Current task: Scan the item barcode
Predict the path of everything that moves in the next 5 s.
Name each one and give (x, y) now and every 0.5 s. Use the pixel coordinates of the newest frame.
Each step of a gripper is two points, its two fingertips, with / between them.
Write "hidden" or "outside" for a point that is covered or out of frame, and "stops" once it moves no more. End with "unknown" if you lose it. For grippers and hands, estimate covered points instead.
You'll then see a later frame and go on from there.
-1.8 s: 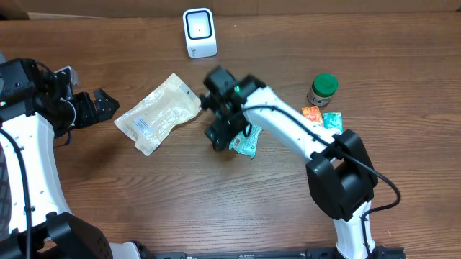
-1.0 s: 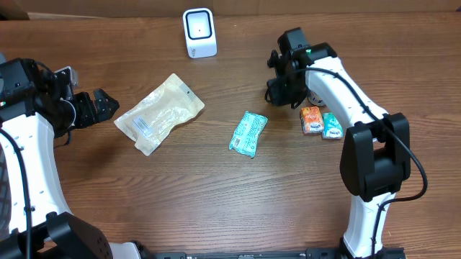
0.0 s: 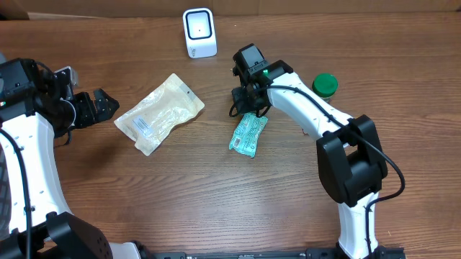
teal wipes packet: (249, 134) (248, 136) (248, 138) (248, 140) (248, 140) (248, 140) (247, 140) (245, 138) (238, 129) (241, 117) (245, 105)
robot's right gripper: (245, 107)/(245, 107) (260, 116)/(260, 116) (266, 121)/(267, 121) (270, 97)/(289, 96) (259, 126)/(280, 125) (254, 138)/(273, 138) (250, 142)/(264, 139) (254, 136)/(254, 136) (246, 128)/(246, 128) (250, 109)/(250, 109) (261, 99)/(261, 99)

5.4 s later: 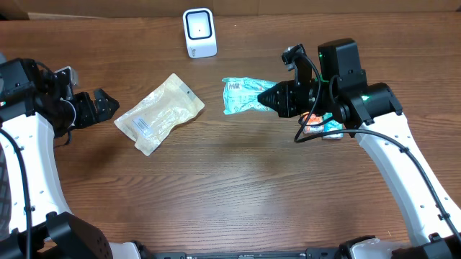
teal wipes packet: (249, 96) (249, 66) (249, 37) (249, 7) hidden hidden hidden (203, 14) (216, 27) (261, 65) (292, 87)
robot's right gripper: (262, 101)/(262, 101) (265, 101)/(265, 101) (271, 84)/(271, 84) (260, 9)/(260, 9) outside (213, 10)/(213, 10) (211, 9)/(211, 9) (211, 10)/(211, 10) (229, 24)/(229, 24) (277, 69)/(277, 69) (302, 105)/(302, 105)

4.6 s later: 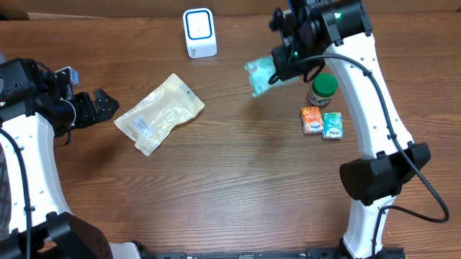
teal wipes packet: (272, 74) (297, 90) (322, 107) (327, 110) stops
beige snack pouch: (159, 114) (159, 114) (159, 114) (159, 114) (159, 114) (159, 114) (159, 114) (159, 114) (175, 120) (191, 126) (200, 130)
robot's left gripper: (78, 120)/(112, 107) (78, 120)/(112, 107) (78, 120)/(112, 107) (78, 120)/(112, 107) (78, 120)/(112, 107) (78, 117)/(110, 102) (95, 94)/(95, 94) (105, 92)/(105, 92) (127, 105)/(127, 105) (165, 124)/(165, 124) (168, 122)/(168, 122)
robot's right gripper: (282, 77)/(283, 77) (312, 109)/(312, 109) (319, 102)/(349, 107) (318, 90)/(350, 97) (277, 92)/(311, 84) (254, 105)/(284, 100) (261, 109)/(292, 103) (261, 112)/(293, 107) (258, 119)/(288, 114) (255, 117)/(285, 112) (249, 114)/(276, 111)

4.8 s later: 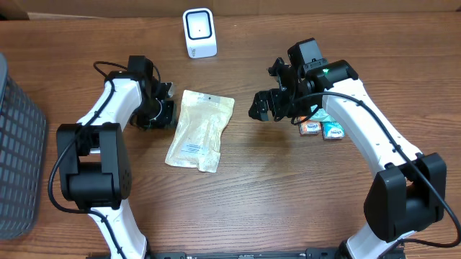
beige snack pouch: (200, 130) (200, 131) (200, 131) (201, 131) (201, 132) (198, 129) (207, 132) (239, 122) (236, 120) (228, 129) (226, 134)
robot's left gripper: (171, 125)/(171, 125) (170, 103)/(170, 103) (180, 125)/(180, 125) (183, 130)/(183, 130) (184, 130)/(184, 130) (184, 130)/(184, 130) (182, 133)/(182, 133) (160, 113)/(160, 113) (160, 113)/(160, 113) (159, 113)/(159, 113) (163, 113)/(163, 113)
robot's right gripper: (251, 116)/(280, 112) (248, 115)/(273, 115) (248, 115)/(257, 117) (233, 123)/(241, 125) (209, 132)/(225, 137) (200, 132)/(208, 135) (209, 134)/(209, 134) (239, 115)/(239, 115) (252, 116)/(252, 116) (206, 147)/(219, 133) (220, 127)/(245, 114)

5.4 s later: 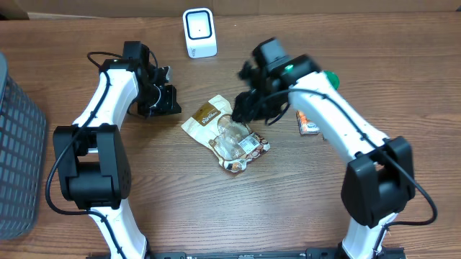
beige snack pouch: (226, 134) (226, 134) (226, 134) (224, 133) (212, 129) (207, 127) (207, 127) (208, 127) (210, 127) (211, 127) (207, 126)
robot's right gripper: (235, 120)/(249, 117) (213, 175)/(230, 169) (245, 155)/(266, 151) (269, 157)/(269, 157) (258, 135)/(258, 135) (239, 104)/(241, 104) (215, 141)/(218, 141) (217, 163)/(220, 163) (252, 129)/(256, 130) (253, 125)/(257, 126) (239, 134)/(247, 137)

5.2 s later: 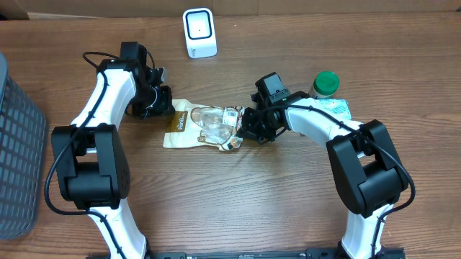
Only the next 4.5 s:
beige snack pouch: (204, 125) (194, 115) (194, 115) (194, 115) (192, 122) (197, 129) (199, 129) (198, 129) (200, 129) (206, 132)
robot's left gripper: (168, 112)/(169, 112) (170, 113)/(170, 113) (175, 95)/(175, 95) (169, 87)/(169, 87) (162, 112)/(162, 112) (180, 130)/(180, 130) (195, 128)/(195, 128) (164, 94)/(164, 94) (171, 126)/(171, 126) (187, 138)/(187, 138)
robot's right gripper: (239, 135)/(239, 135) (226, 106)/(234, 106) (251, 101)/(267, 105) (249, 103)/(269, 107) (248, 102)/(271, 106) (244, 106)/(265, 111) (232, 122)/(250, 130) (210, 134)/(223, 140) (216, 136)/(220, 138) (213, 133)/(222, 136)

